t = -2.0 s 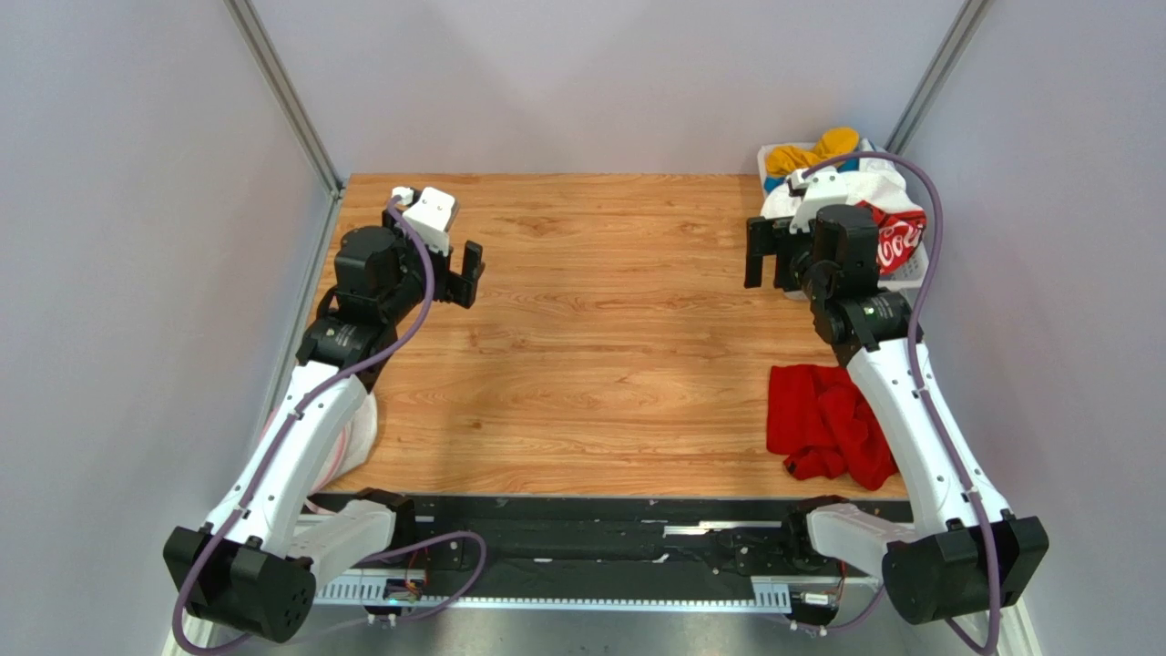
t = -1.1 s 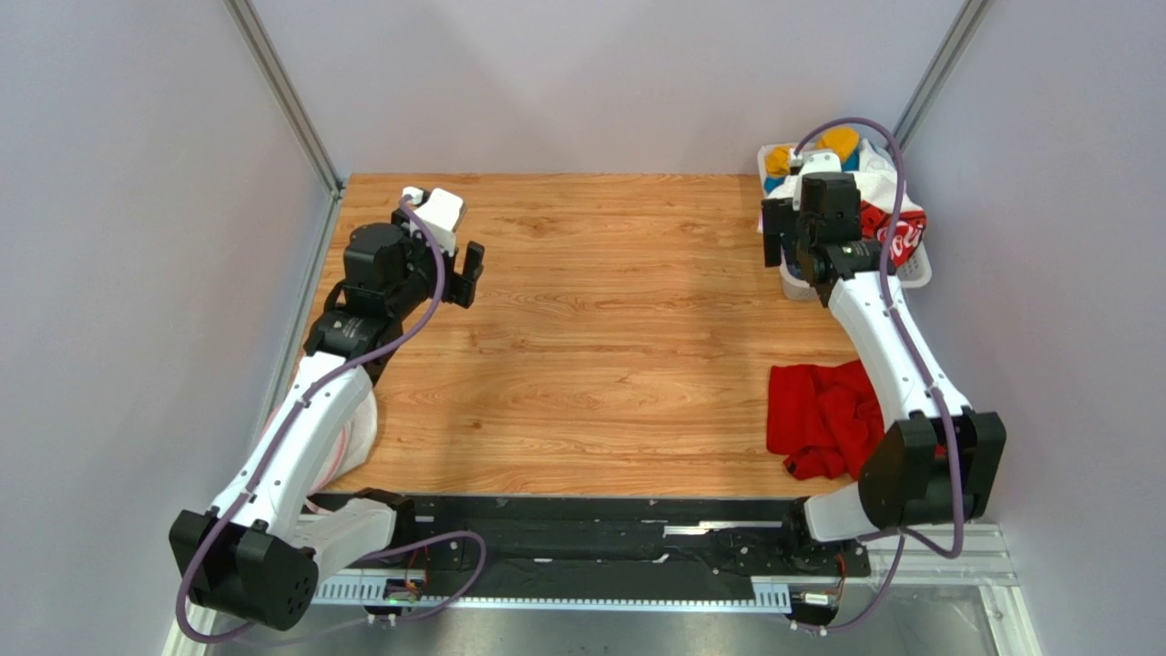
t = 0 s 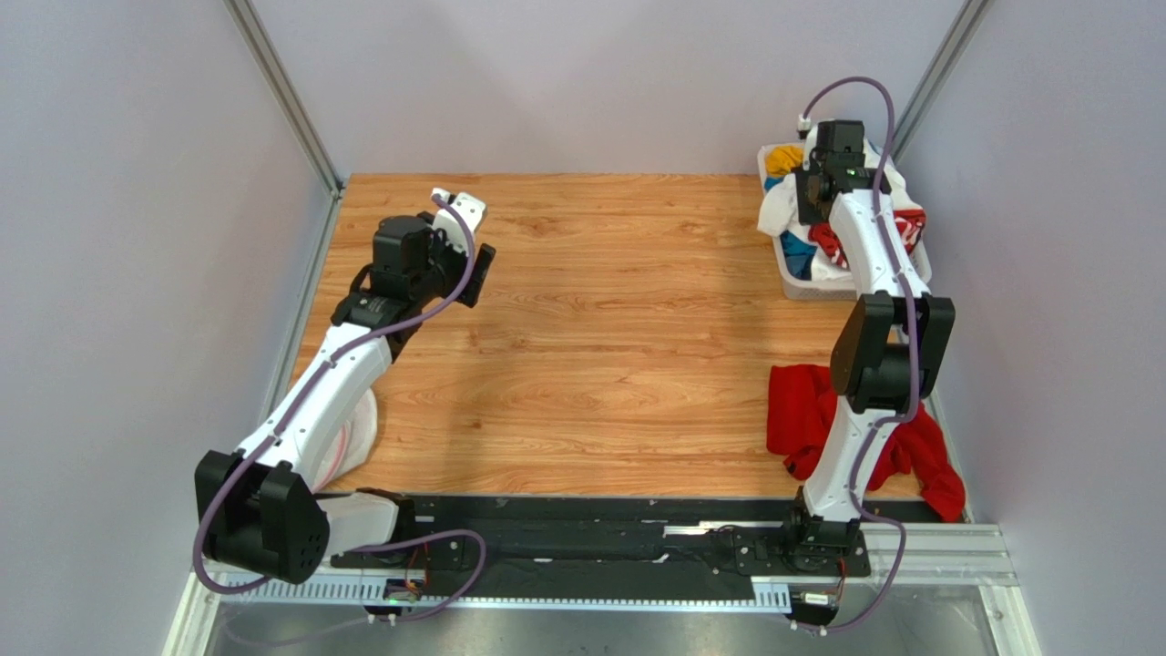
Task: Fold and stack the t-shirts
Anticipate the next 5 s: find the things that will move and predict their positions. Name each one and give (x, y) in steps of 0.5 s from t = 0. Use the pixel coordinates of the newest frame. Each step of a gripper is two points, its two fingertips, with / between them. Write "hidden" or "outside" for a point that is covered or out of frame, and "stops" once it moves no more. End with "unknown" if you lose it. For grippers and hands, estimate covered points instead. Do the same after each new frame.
white t-shirt with red print: (849, 217) (802, 183) (730, 232) (648, 251) (539, 283) (540, 298) stops
robot's left gripper: (450, 254)/(486, 273) (433, 245)/(472, 264) (417, 241)/(458, 258) (406, 242)/(449, 258) (398, 244)/(441, 257) (416, 258)/(455, 279) (452, 314)/(478, 340) (457, 329)/(478, 354) (460, 336)/(479, 360) (466, 335)/(477, 349) (473, 338)/(473, 338)
robot's right gripper: (816, 217)/(816, 217) (790, 112)/(790, 112) (679, 134)/(679, 134) (564, 182)/(564, 182) (515, 190)/(542, 163) (567, 275)/(603, 237) (599, 339)/(627, 305) (597, 342)/(624, 309) (600, 349)/(627, 316) stops

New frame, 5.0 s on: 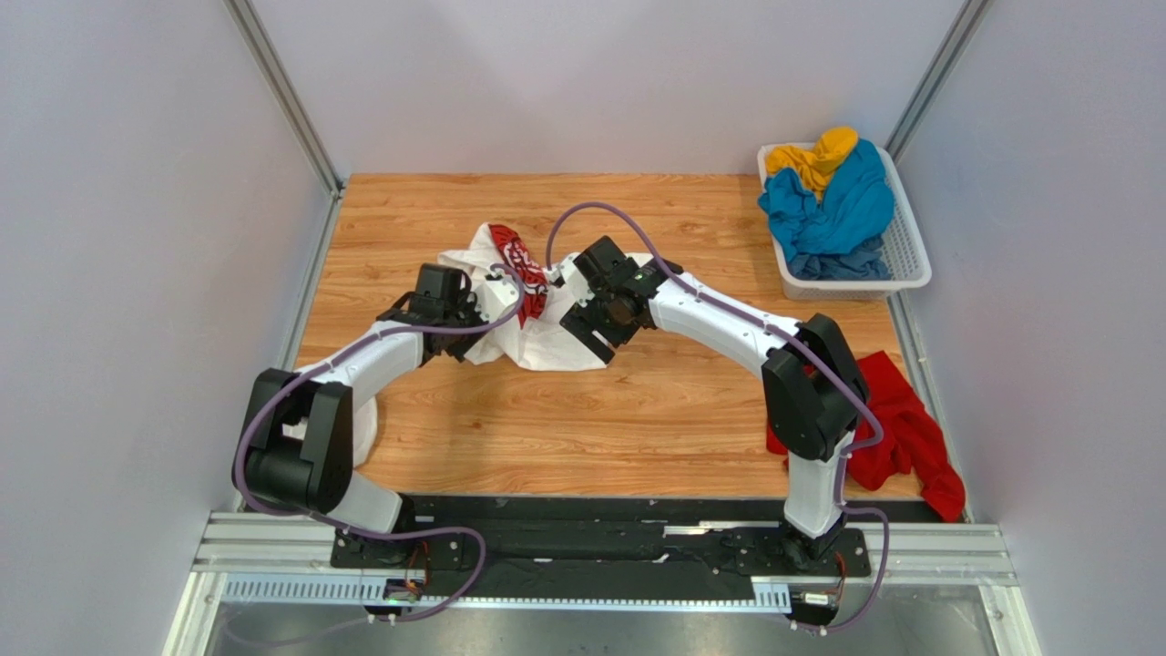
robot's left gripper: (473, 339)/(473, 339) (469, 330)/(471, 332) (470, 334)/(470, 334) (469, 329)/(471, 331) (470, 329)/(470, 329) (466, 323)/(466, 323) (458, 317)/(458, 317) (455, 314)/(455, 314) (450, 310)/(450, 310) (442, 289)/(442, 289) (410, 248)/(410, 248)
robot's right gripper: (601, 353)/(626, 323) (600, 357)/(623, 328) (600, 357)/(623, 328) (601, 359)/(624, 331) (602, 362)/(624, 334) (601, 367)/(619, 344) (591, 360)/(604, 343) (592, 370)/(604, 353) (601, 361)/(601, 361) (645, 278)/(645, 278) (728, 210)/(728, 210)

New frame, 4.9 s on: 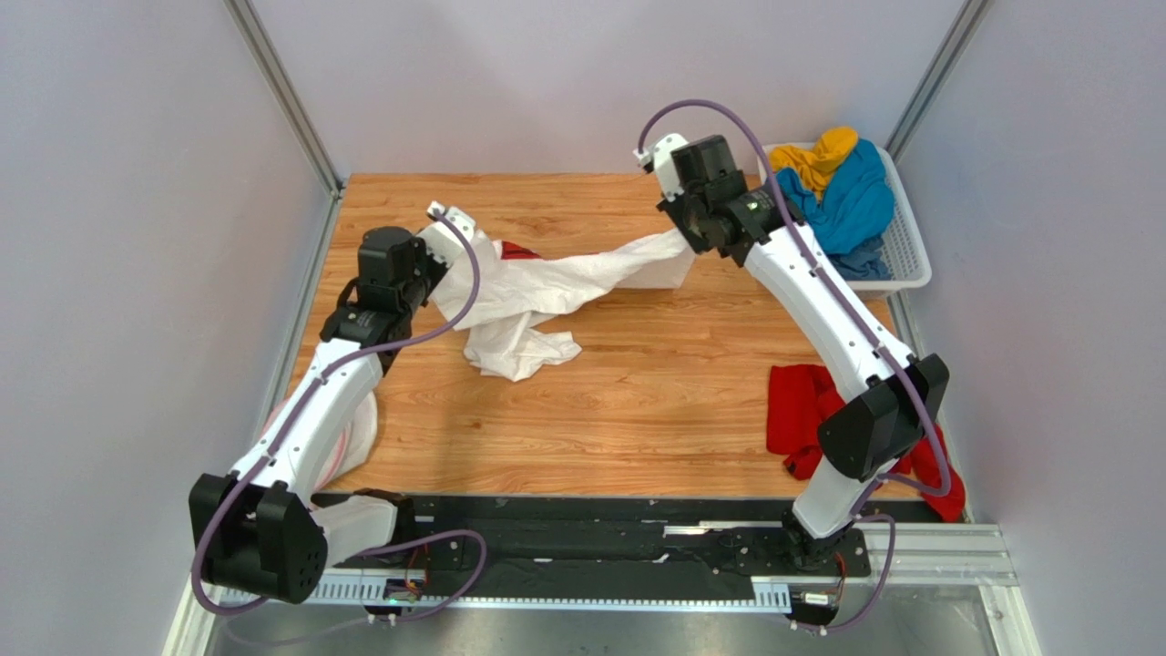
white t-shirt with red print: (543, 297) (586, 268) (578, 307) (598, 317) stops
robot's left gripper: (419, 261)/(419, 261) (396, 175)/(396, 175) (404, 251)/(404, 251) (419, 244)/(419, 244) (421, 242)/(421, 242) (413, 246)/(413, 246) stops
robot's right gripper: (704, 229)/(704, 229) (759, 172)/(759, 172) (759, 266)/(759, 266) (714, 266)/(714, 266) (703, 251)/(703, 250) (703, 279)/(715, 270) (705, 279)/(717, 269) (697, 281)/(710, 272) (693, 283)/(706, 274) stops

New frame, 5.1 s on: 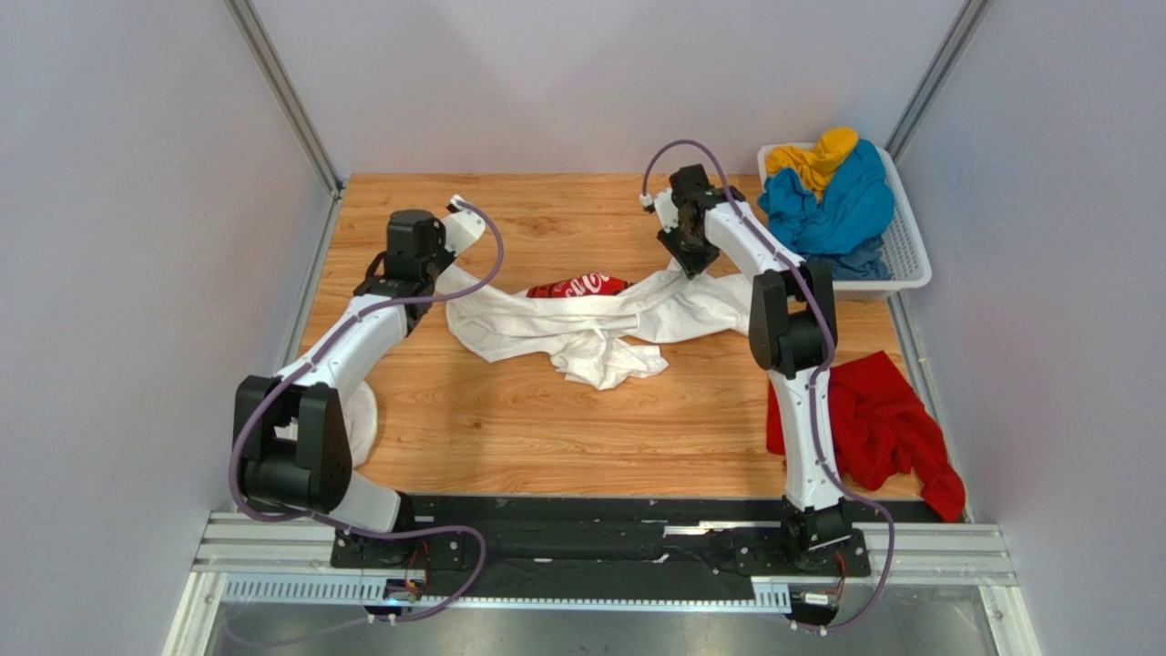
white t-shirt with red print: (605, 319) (605, 319) (606, 316) (607, 305) (595, 266) (588, 245) (587, 218) (593, 231) (601, 322) (601, 208) (574, 191)
robot's left gripper: (413, 253)/(413, 253) (414, 256)/(414, 256) (416, 261)/(416, 261) (421, 261)/(421, 261) (380, 170)/(380, 170) (298, 96)/(298, 96) (269, 53)/(269, 53) (82, 198)/(82, 198) (126, 166)/(126, 166) (196, 7)/(196, 7) (58, 57)/(58, 57)
robot's right gripper: (694, 276)/(700, 272) (697, 275)/(697, 275) (706, 255)/(706, 255) (728, 230)/(728, 230) (790, 147)/(790, 147) (830, 103)/(830, 103) (875, 58)/(875, 58) (1020, 111)/(1020, 111) (983, 129)/(983, 129) (928, 72)/(928, 72) (981, 67)/(981, 67)

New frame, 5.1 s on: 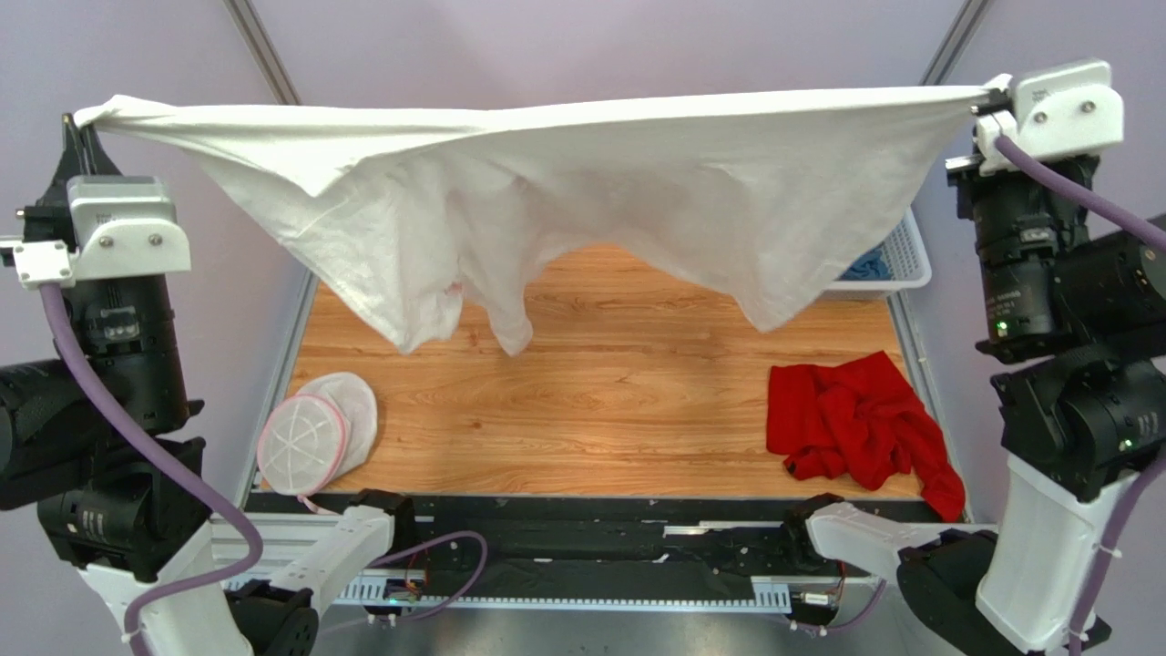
white t-shirt with red print: (565, 191) (330, 450) (360, 398) (390, 365) (398, 381) (399, 388) (399, 387) (400, 381) (400, 384) (400, 392) (404, 400)
robot's left gripper: (74, 107)/(74, 107) (52, 107)/(52, 107) (251, 73)/(251, 73) (300, 87)/(300, 87) (277, 149)/(277, 149) (186, 164)/(186, 164) (235, 126)/(235, 126) (319, 114)/(319, 114) (253, 153)/(253, 153) (277, 252)/(277, 252) (277, 282)/(277, 282)
robot's right gripper: (1008, 92)/(1008, 92) (1016, 118)/(1016, 118) (803, 182)/(803, 182) (740, 230)/(740, 230) (676, 261)/(676, 261) (640, 276)/(640, 276) (625, 272)/(625, 272) (580, 371)/(584, 363) (530, 347)/(539, 328) (487, 377)/(497, 351) (481, 389)/(490, 363)

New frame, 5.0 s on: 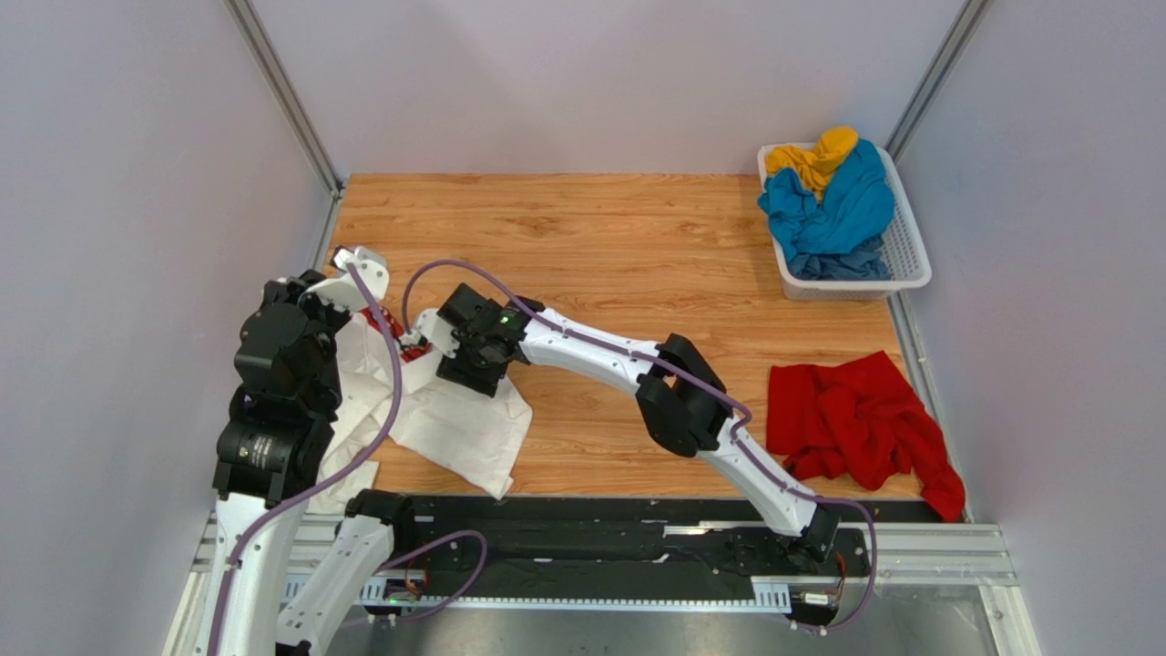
white t-shirt with red print: (404, 401) (406, 403) (419, 401) (433, 397) (435, 398) (435, 399) (435, 399) (435, 399) (451, 386) (486, 371) (525, 359)
robot's left gripper: (279, 283)/(279, 283) (296, 292)/(296, 292) (312, 281)/(312, 281) (349, 267)/(349, 267) (346, 272)/(346, 272) (351, 294)/(351, 294) (351, 302)/(351, 302) (349, 309)/(349, 309) (353, 301)/(353, 301) (380, 256)/(380, 256) (402, 238)/(402, 238)
robot's right gripper: (481, 389)/(490, 363) (487, 382)/(492, 368) (511, 366)/(511, 366) (610, 315)/(610, 315) (546, 292)/(558, 276) (504, 329)/(525, 309) (484, 328)/(501, 314) (482, 330)/(487, 326) (547, 315)/(547, 315) (664, 245)/(664, 245) (670, 269)/(670, 269)

